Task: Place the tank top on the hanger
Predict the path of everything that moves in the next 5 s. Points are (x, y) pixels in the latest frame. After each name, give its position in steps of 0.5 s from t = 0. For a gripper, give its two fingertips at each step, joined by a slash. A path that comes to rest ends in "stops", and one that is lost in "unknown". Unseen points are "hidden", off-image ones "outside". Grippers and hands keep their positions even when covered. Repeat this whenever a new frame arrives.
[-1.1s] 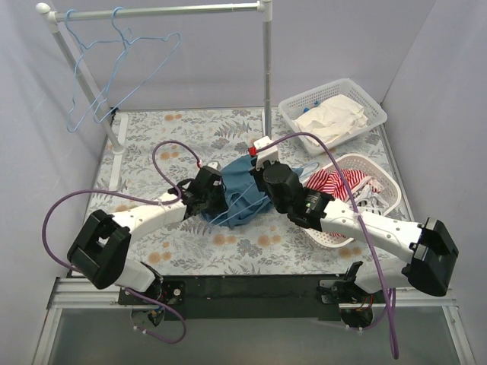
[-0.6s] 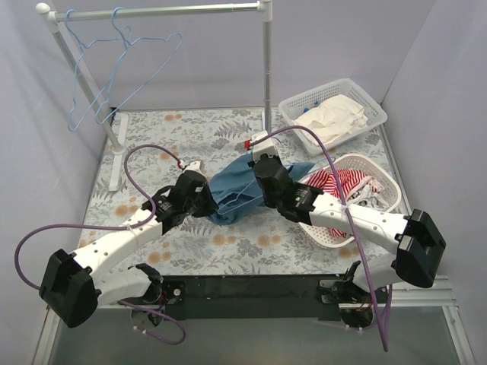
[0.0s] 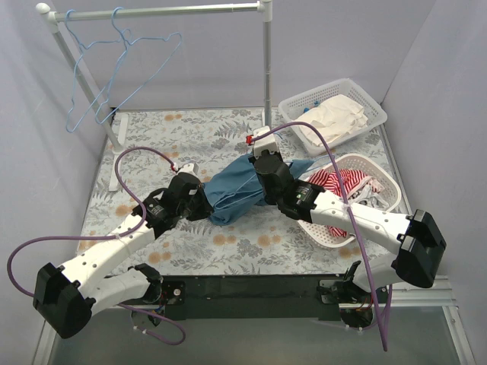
blue tank top: (247, 188) (247, 174) (239, 163) (229, 154) (230, 173) (224, 201) (224, 200) (228, 198) (227, 201) (225, 201) (223, 191)
light blue wire hanger: (266, 173) (263, 145) (255, 132) (248, 101) (245, 109) (236, 129) (235, 130) (236, 130) (230, 134) (218, 139) (204, 126)
robot's left gripper: (212, 210)/(213, 210) (220, 173)/(221, 173) (212, 138)/(225, 137) (155, 68)/(171, 70) (185, 109)/(197, 111) (184, 162)/(195, 167) (199, 168)/(201, 168) (200, 163)/(207, 166) (200, 167)/(204, 169) (192, 175)/(194, 176) (186, 168)/(189, 168)
robot's right gripper: (268, 152)/(269, 151) (254, 123)/(255, 122) (244, 103)/(245, 103) (258, 50)/(259, 50) (227, 89)/(228, 88) (228, 98)/(229, 97) (229, 100)/(230, 100) (229, 101)/(230, 100) (222, 105)/(223, 105) (207, 119)/(214, 114) (216, 141)/(236, 127)

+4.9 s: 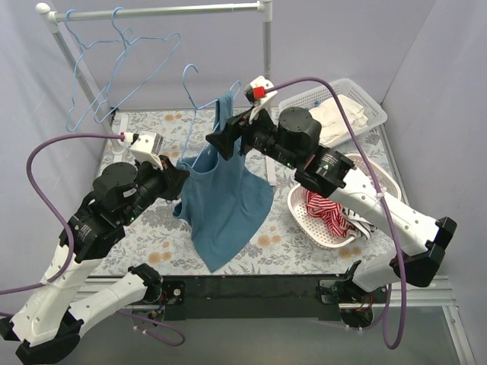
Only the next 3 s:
blue tank top: (223, 193) (222, 174) (221, 134) (222, 127) stops
light blue wire hanger: (204, 129) (207, 101) (217, 62) stops
robot's left gripper: (186, 170)/(188, 170) (192, 143)/(195, 144) (205, 103)/(208, 103) (211, 92)/(213, 92) (199, 100)/(222, 101) (178, 124)/(210, 122) (181, 188)/(207, 182)
robot's right gripper: (207, 135)/(227, 120) (259, 158)/(280, 147) (258, 186)/(276, 177) (257, 188)/(275, 179) (258, 189)/(276, 180) (258, 194)/(278, 185) (262, 206)/(285, 197)

